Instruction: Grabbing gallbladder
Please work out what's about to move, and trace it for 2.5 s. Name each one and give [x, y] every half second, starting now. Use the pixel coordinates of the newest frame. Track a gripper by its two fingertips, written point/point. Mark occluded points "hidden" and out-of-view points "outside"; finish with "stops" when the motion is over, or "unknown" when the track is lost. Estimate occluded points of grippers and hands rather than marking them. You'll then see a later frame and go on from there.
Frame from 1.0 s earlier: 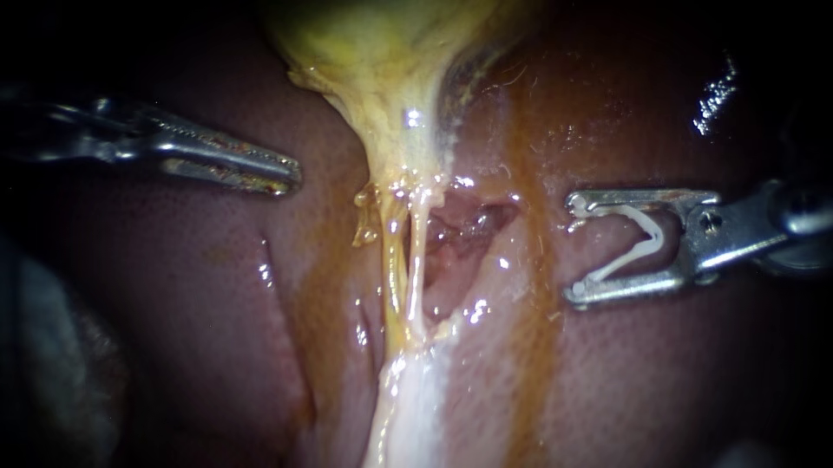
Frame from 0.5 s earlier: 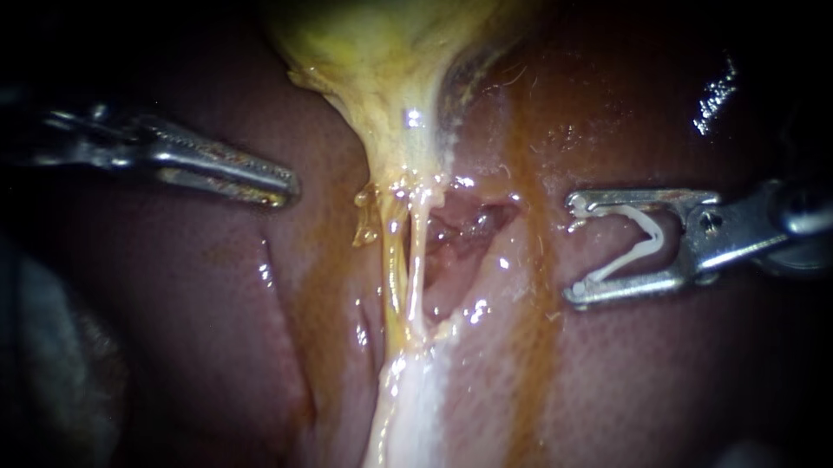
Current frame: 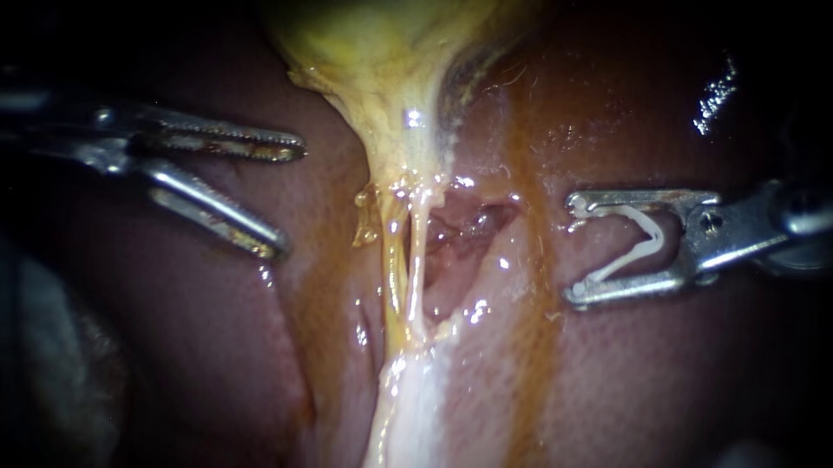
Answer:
yellow-green gallbladder: [405, 68] [405, 68] [405, 68] [401, 66] [394, 62] [387, 59]
left gripper: [305, 147]/[281, 251] [336, 157]/[321, 249] [367, 166]/[360, 247] [367, 167]/[362, 230] [345, 161]/[339, 205] [323, 156]/[316, 179]

